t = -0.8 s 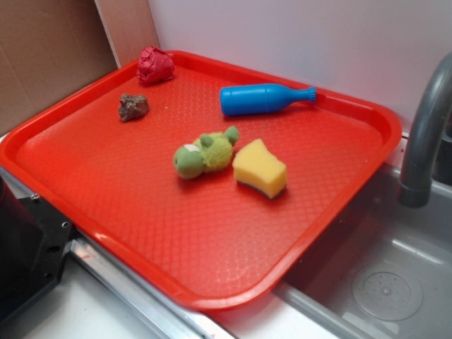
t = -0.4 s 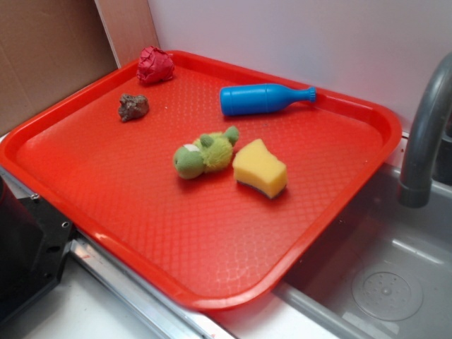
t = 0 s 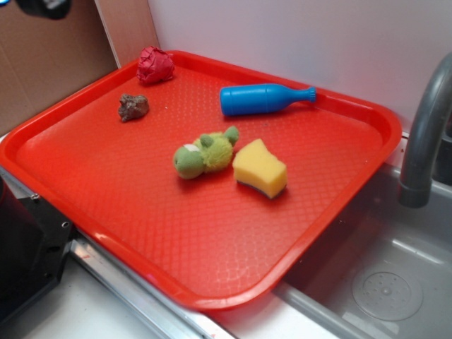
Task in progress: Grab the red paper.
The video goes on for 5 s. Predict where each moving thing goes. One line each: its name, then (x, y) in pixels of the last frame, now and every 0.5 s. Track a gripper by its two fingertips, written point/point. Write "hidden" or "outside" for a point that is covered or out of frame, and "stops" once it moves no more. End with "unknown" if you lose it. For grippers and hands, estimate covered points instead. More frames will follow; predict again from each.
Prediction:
crumpled red paper: (155, 65) (155, 65) (155, 65) (155, 65) (155, 65) (156, 65) (156, 65) (160, 63) (171, 61) (175, 61) (176, 61)
blue plastic bottle: (263, 99) (263, 99) (263, 99) (263, 99) (263, 99) (263, 99) (263, 98) (263, 96) (267, 89) stops
robot's right gripper: (15, 6)/(62, 15) (97, 38)/(137, 43) (156, 38)/(195, 39) (153, 39)/(195, 38) (138, 37)/(180, 38) (134, 42)/(174, 48) (131, 52)/(171, 58) (147, 74)/(185, 81) (160, 76)/(185, 81) (162, 77)/(183, 81) (153, 80)/(164, 82)

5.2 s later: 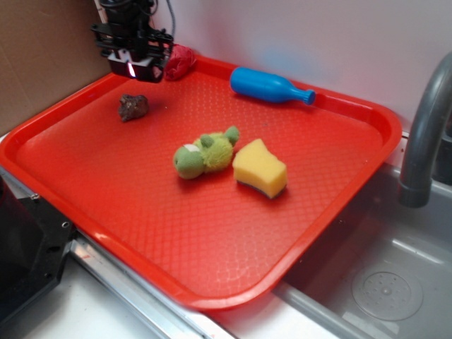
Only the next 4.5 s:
crumpled red paper: (176, 61) (176, 61) (176, 61) (176, 61) (176, 61) (175, 61) (174, 61) (173, 60) (170, 60) (113, 27)
robot's right gripper: (140, 74)/(150, 75) (123, 57)/(134, 58) (122, 49)/(143, 53) (131, 44)/(168, 52) (139, 53)/(174, 62) (148, 70)/(182, 80) (157, 68)/(190, 77) (164, 68)/(196, 74) (164, 70)/(191, 75) (118, 43)/(147, 47)

